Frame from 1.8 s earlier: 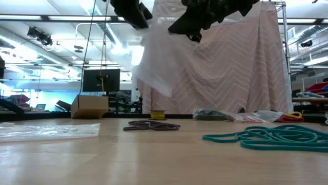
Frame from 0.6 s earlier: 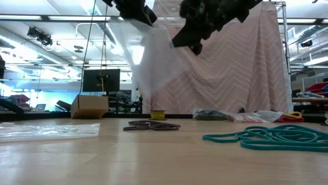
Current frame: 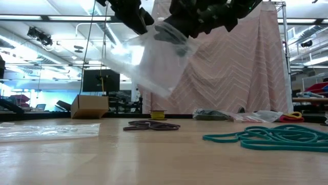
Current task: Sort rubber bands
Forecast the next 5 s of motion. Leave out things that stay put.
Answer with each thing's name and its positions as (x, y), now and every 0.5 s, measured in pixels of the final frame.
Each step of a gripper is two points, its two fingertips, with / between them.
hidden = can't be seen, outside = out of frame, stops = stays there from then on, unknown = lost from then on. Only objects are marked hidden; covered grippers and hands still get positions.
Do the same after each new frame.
clear plastic zip bag: (153, 59) (145, 43) (141, 26) (147, 32) (148, 35) (147, 36) (138, 42) (125, 53) (111, 64) (114, 66) (129, 76)
dark purple rubber band: (155, 124) (155, 124) (155, 124) (155, 124) (155, 124) (155, 124) (155, 124) (155, 124) (155, 124) (154, 113) (167, 111)
robot's left gripper: (145, 35)/(145, 35) (154, 30)/(154, 30) (159, 14)/(159, 14) (171, 34)/(171, 34) (173, 30)/(173, 30) (173, 30)/(173, 30) (146, 49)/(146, 49) (123, 55)/(123, 55) (87, 40)/(87, 40) (100, 38)/(100, 38) (110, 50)/(110, 50)
robot's right gripper: (156, 29)/(155, 36) (158, 25)/(156, 40) (155, 23)/(154, 38) (153, 23)/(152, 38) (154, 26)/(154, 38) (154, 26)/(154, 38) (158, 36)/(158, 47) (168, 43)/(168, 53) (163, 103)/(164, 108) (168, 126)/(168, 126) (170, 42)/(170, 42)

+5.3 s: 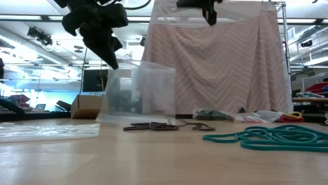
clear plastic zip bag: (138, 94) (121, 84) (120, 75) (119, 67) (119, 62) (122, 62) (133, 60) (153, 60) (173, 59) (186, 57) (187, 53)
dark purple rubber band: (189, 126) (189, 126) (189, 126) (189, 126) (188, 126) (186, 112) (181, 79) (179, 53) (176, 26) (175, 12) (176, 15)
robot's left gripper: (115, 67)/(115, 67) (102, 56)/(102, 56) (97, 39)/(97, 39) (97, 41)/(97, 41) (97, 41)/(97, 41) (100, 40)/(100, 40) (107, 41)/(107, 41) (130, 49)/(130, 49) (152, 34)/(152, 34) (156, 42)/(156, 42) (159, 38)/(159, 38)
robot's right gripper: (177, 6)/(177, 6) (202, 86)/(202, 86) (188, 119)/(186, 120) (187, 123)/(186, 125) (202, 137)/(202, 135) (191, 125)/(191, 125) (178, 49)/(178, 49) (175, 2)/(175, 2) stops

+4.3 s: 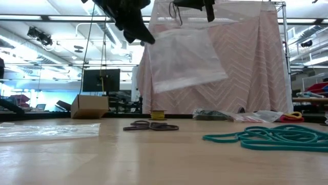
clear plastic zip bag: (185, 59) (187, 55) (188, 50) (190, 46) (188, 46) (188, 43) (186, 40) (182, 38) (176, 36) (171, 34) (167, 34)
dark purple rubber band: (175, 10) (176, 14) (177, 17) (178, 21) (179, 22) (181, 23) (182, 27) (184, 29) (187, 30) (183, 34) (176, 40)
robot's left gripper: (153, 42)/(153, 42) (161, 35)/(161, 35) (159, 38)/(159, 38) (160, 32)/(160, 32) (153, 39)/(153, 39) (158, 28)/(158, 28) (159, 27)/(159, 27) (157, 32)/(157, 32) (160, 28)/(160, 28) (163, 26)/(163, 26) (165, 26)/(165, 26)
robot's right gripper: (175, 4)/(175, 4) (175, 5)/(175, 5) (175, 5)/(175, 5) (178, 15)/(178, 15) (180, 21)/(180, 21) (180, 22)/(180, 22) (181, 23)/(181, 23) (180, 20)/(180, 20) (184, 24)/(184, 24) (187, 16)/(186, 23) (165, 23)/(166, 36)

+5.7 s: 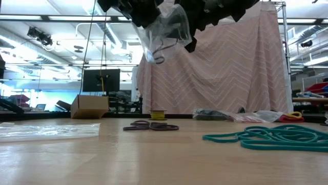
clear plastic zip bag: (162, 33) (166, 43) (170, 53) (172, 58) (171, 58) (165, 58) (138, 68) (120, 49) (151, 59) (158, 49) (172, 53)
dark purple rubber band: (165, 49) (174, 52) (183, 56) (185, 55) (181, 52) (174, 60) (146, 82) (127, 65) (158, 76) (168, 67) (187, 71)
robot's left gripper: (171, 30)/(171, 30) (178, 31)/(178, 31) (160, 41)/(160, 41) (150, 41)/(150, 41) (148, 41)/(148, 41) (152, 36)/(152, 36) (122, 47)/(122, 47) (101, 28)/(101, 28) (128, 33)/(128, 33) (149, 24)/(149, 24) (149, 29)/(149, 29)
robot's right gripper: (161, 22)/(160, 33) (161, 24)/(161, 34) (167, 30)/(167, 40) (169, 28)/(168, 37) (175, 7)/(174, 17) (184, 19)/(182, 31) (181, 18)/(181, 32) (192, 19)/(189, 32) (170, 13)/(170, 16) (176, 26)/(176, 26) (177, 25)/(177, 25)

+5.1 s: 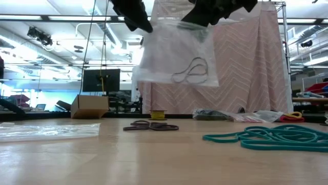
clear plastic zip bag: (176, 54) (178, 52) (175, 40) (163, 35) (157, 47) (152, 68) (139, 56) (138, 37) (137, 29) (126, 39) (114, 59)
dark purple rubber band: (191, 72) (186, 70) (181, 57) (160, 52) (153, 68) (160, 93) (150, 78) (156, 57) (154, 49) (140, 58) (130, 78)
robot's left gripper: (150, 31)/(150, 31) (157, 30)/(157, 30) (164, 23)/(164, 23) (172, 20)/(172, 20) (168, 30)/(168, 30) (136, 41)/(136, 41) (115, 32)/(115, 32) (124, 7)/(124, 7) (119, 8)/(119, 8) (109, 22)/(109, 22) (96, 34)/(96, 34)
robot's right gripper: (179, 26)/(179, 26) (183, 29)/(183, 29) (187, 20)/(186, 24) (171, 20)/(168, 37) (167, 18)/(164, 32) (181, 5)/(178, 18) outside outside outside (159, 34)/(160, 42) (166, 95)/(167, 100)

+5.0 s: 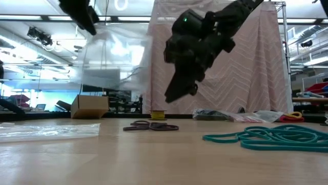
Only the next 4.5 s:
clear plastic zip bag: (114, 59) (104, 51) (104, 51) (106, 52) (116, 55) (126, 58) (127, 58) (129, 58) (137, 59) (149, 70)
dark purple rubber band: (130, 78) (118, 72) (118, 72) (120, 73) (130, 75) (141, 77) (143, 77) (145, 76) (153, 77) (165, 89)
dark purple rubber band: (148, 124) (148, 124) (152, 110) (162, 101) (194, 111) (227, 120) (235, 123) (236, 124) (231, 113) (208, 57)
dark purple rubber band: (144, 127) (144, 127) (149, 122) (159, 119) (191, 121) (222, 123) (226, 125) stops
robot's left gripper: (96, 34)/(96, 34) (86, 28)/(86, 28) (85, 28)/(85, 28) (89, 28)/(89, 28) (106, 37)/(106, 37) (106, 38)/(106, 38) (106, 37)/(106, 37) (106, 37)/(106, 37) (113, 36)/(113, 36) (125, 47)/(125, 47)
robot's right gripper: (166, 95)/(167, 100) (154, 110)/(155, 112) (154, 125)/(155, 125) (161, 66)/(161, 66) (182, 10)/(182, 10) (214, 62)/(214, 63) (220, 95)/(221, 98) (223, 120)/(227, 123) (220, 122)/(221, 123) (204, 38)/(204, 38)

